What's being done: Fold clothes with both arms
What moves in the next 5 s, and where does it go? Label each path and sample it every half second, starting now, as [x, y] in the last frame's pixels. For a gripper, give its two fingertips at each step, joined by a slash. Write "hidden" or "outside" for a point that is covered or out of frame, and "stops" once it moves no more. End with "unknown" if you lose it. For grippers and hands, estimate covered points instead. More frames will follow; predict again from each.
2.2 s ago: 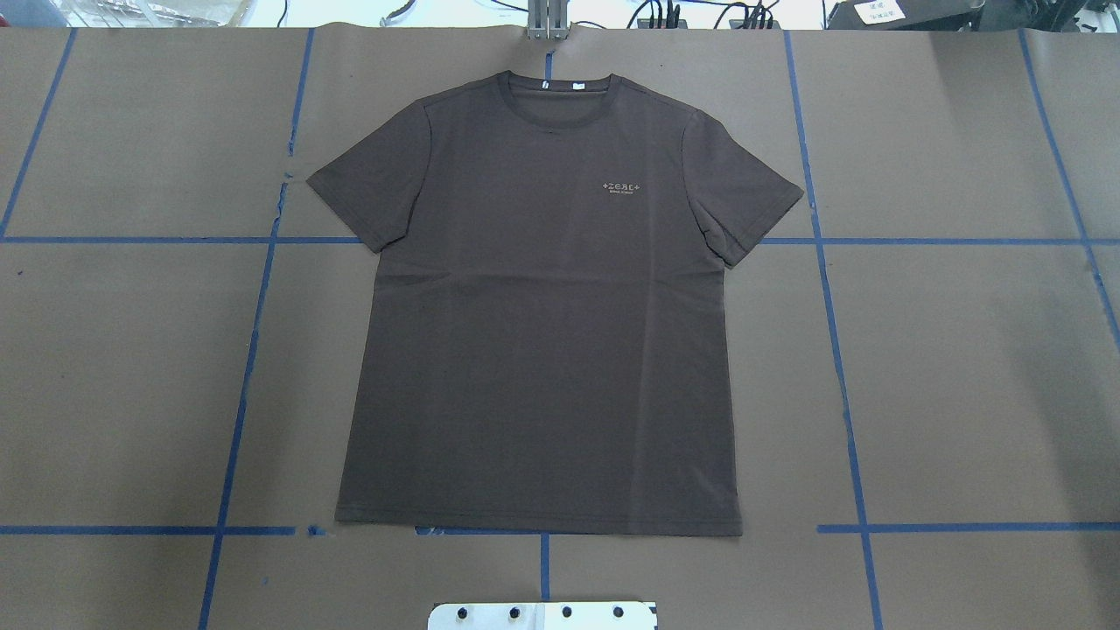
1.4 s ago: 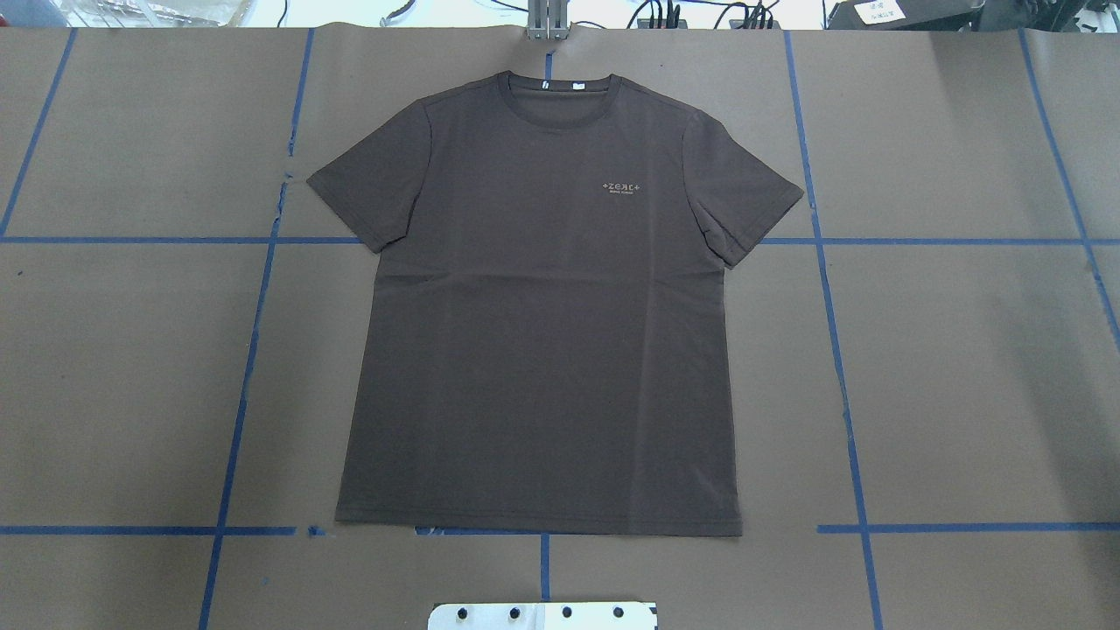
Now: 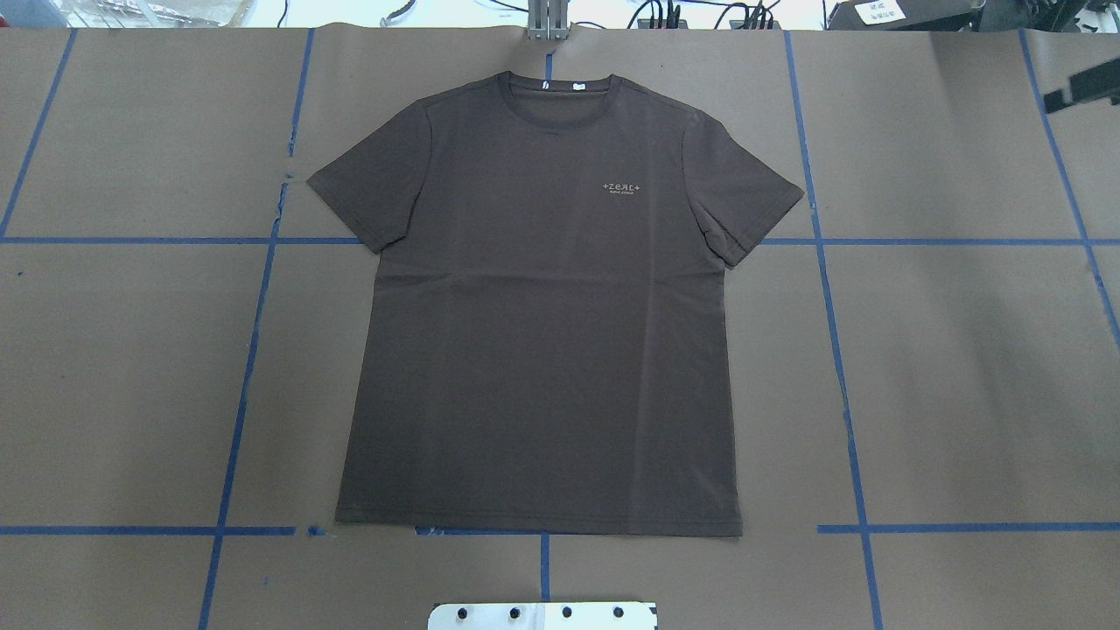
robot's right gripper: [1006, 88]/[1066, 84] [829, 105]/[882, 109] [782, 149]/[825, 151] [776, 162]/[813, 163] [768, 177]/[804, 178] [770, 184]/[804, 185] [772, 187]/[804, 188] [776, 180]/[779, 181] [740, 158]/[742, 158] [670, 158]/[672, 158] [639, 167]/[642, 167]

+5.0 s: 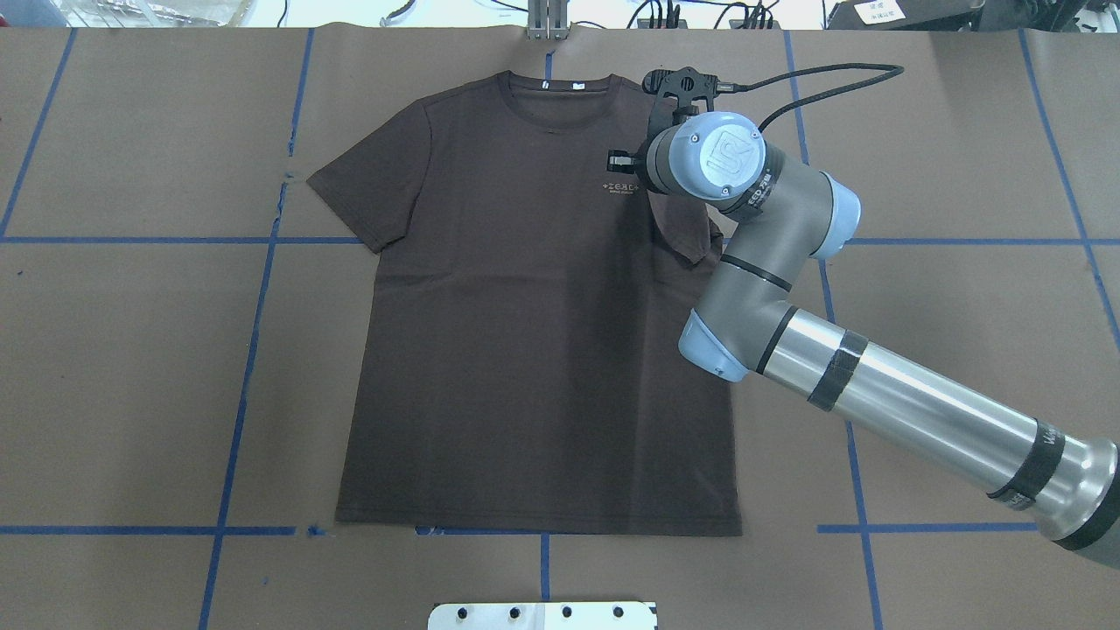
robot's left gripper: outside [7, 97]/[64, 138] [174, 117]/[228, 132] [255, 134]/[300, 134] [294, 166]/[320, 164] [308, 171]/[334, 168] [306, 171]/[332, 170] [304, 174]/[330, 172] [318, 173]/[321, 172] [312, 171]/[327, 171] [294, 167]/[335, 172]
robot's right gripper: [641, 166]/[643, 167] [642, 148]/[690, 149] [765, 119]/[830, 112] [838, 138]/[903, 130] [844, 142]/[909, 134] stops

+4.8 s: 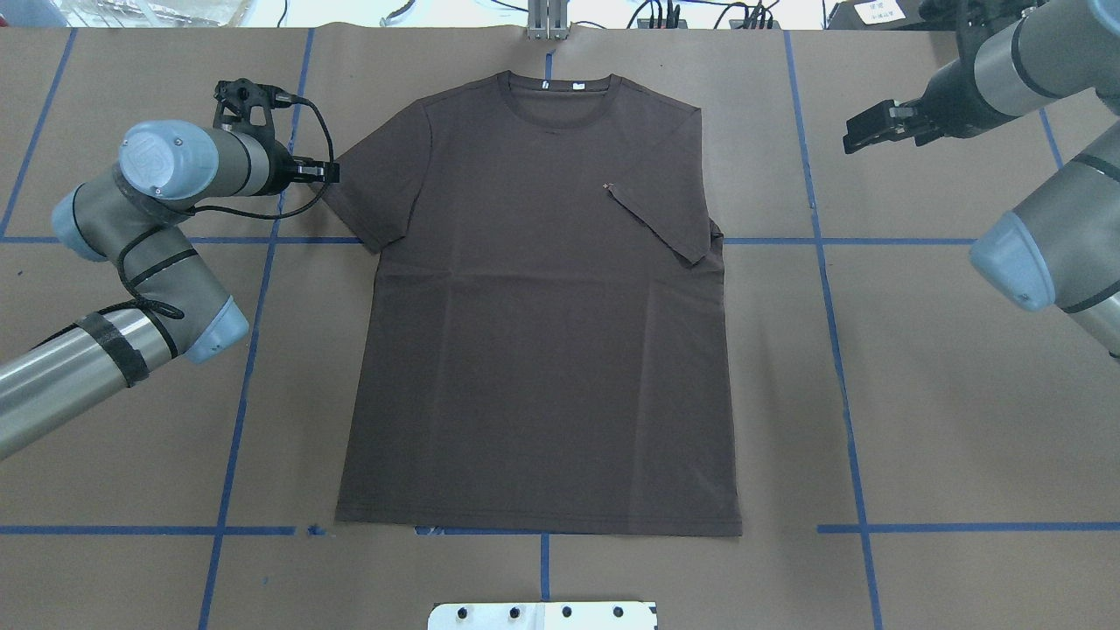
robot's left gripper: [298, 168]/[332, 172] [299, 169]/[336, 172] [301, 172]/[334, 173] [303, 172]/[333, 173] [305, 172]/[332, 174] [315, 174]/[326, 174] [320, 175]/[325, 176] [308, 177]/[332, 178] [311, 177]/[333, 178] [325, 176]/[326, 176] [358, 157]/[358, 157]

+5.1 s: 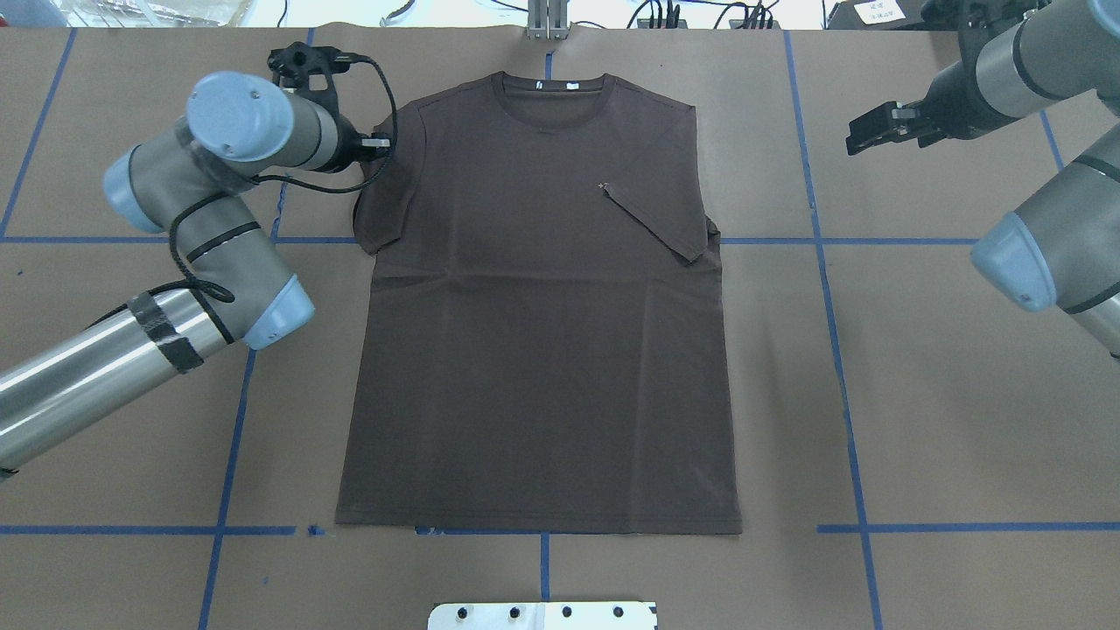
robot's left gripper: [370, 155]/[371, 154] [433, 164]/[434, 164] [419, 168]/[467, 166] [391, 225]/[457, 228] [368, 366]/[435, 367] [320, 461]/[382, 458] [327, 496]/[376, 492] [329, 499]/[372, 494] [331, 503]/[372, 499] [335, 506]/[372, 503] [350, 507]/[364, 505]
robot's right gripper: [851, 147]/[916, 140] [850, 146]/[915, 139] [845, 144]/[910, 138] [762, 214]/[829, 219] [714, 399]/[783, 414] [716, 463]/[785, 477] stops

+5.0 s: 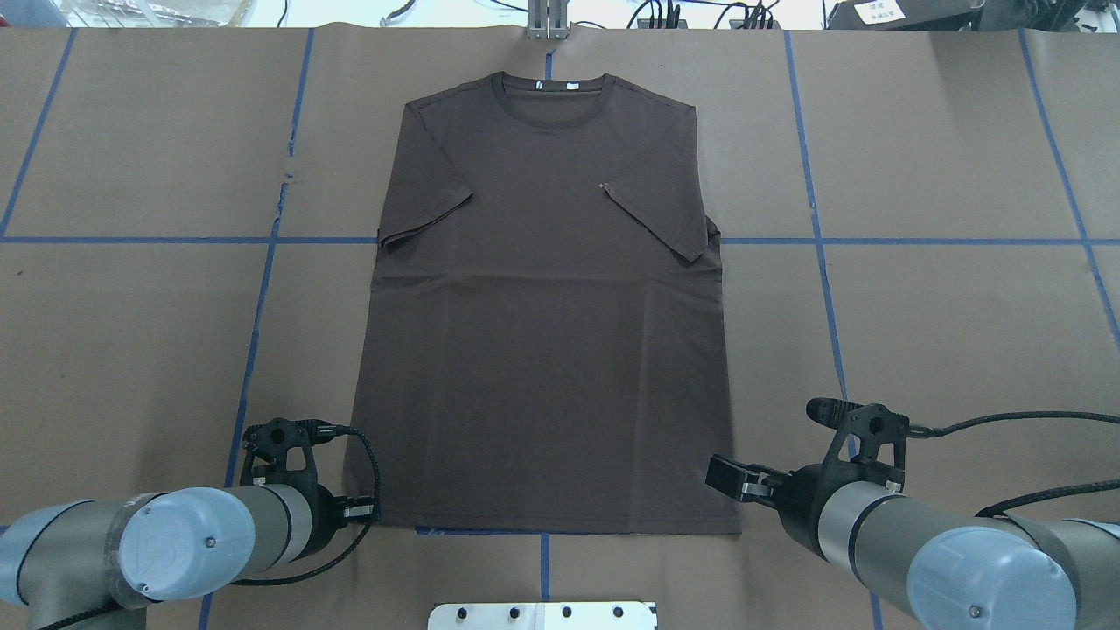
dark brown T-shirt: [544, 311] [546, 311] [547, 311] [548, 311] [548, 311] [548, 313] [545, 342] [543, 371] [541, 398] [540, 351] [539, 307]
robot's left gripper: [348, 507]/[365, 505] [367, 505]/[369, 505] [383, 504]/[385, 504] [386, 504]/[388, 504] [386, 505]/[388, 504] [385, 505]/[387, 505] [391, 507]/[392, 506] [342, 566]/[345, 566] [339, 502]/[341, 502] [348, 323]/[351, 323] [374, 241]/[376, 241]
robot's right gripper: [716, 463]/[785, 477] [715, 475]/[778, 493] [721, 502]/[768, 520] [709, 512]/[754, 531] [710, 513]/[748, 529] [726, 518]/[731, 520] [728, 511]/[730, 512] [767, 563]/[768, 563] [757, 503]/[760, 504] [730, 339]/[732, 340] [715, 246]/[717, 247]

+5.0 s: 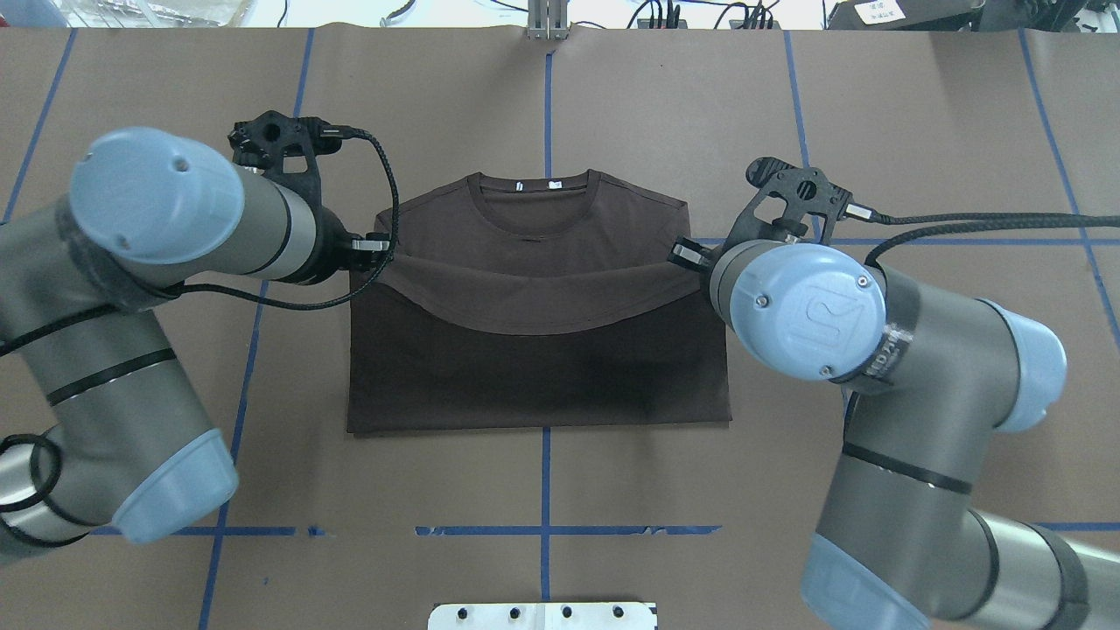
dark brown T-shirt: [539, 308] [539, 301] [534, 292] [534, 290] [534, 290] [534, 290] [534, 290] [534, 290] [532, 290] [505, 283] [464, 238]
robot's left gripper: [371, 246]/[373, 246] [379, 206]/[381, 206] [373, 203]/[375, 203] [368, 200]/[382, 201] [313, 228]/[370, 237] [298, 322]/[354, 326] [334, 361]/[359, 360] [342, 375]/[365, 374] [352, 373]/[353, 373] [306, 299]/[307, 300] [302, 149]/[303, 149]
robot's right gripper: [715, 251]/[717, 252] [707, 214]/[708, 215] [707, 210]/[708, 211] [706, 209]/[715, 213] [677, 199]/[730, 212] [675, 199]/[737, 214] stops

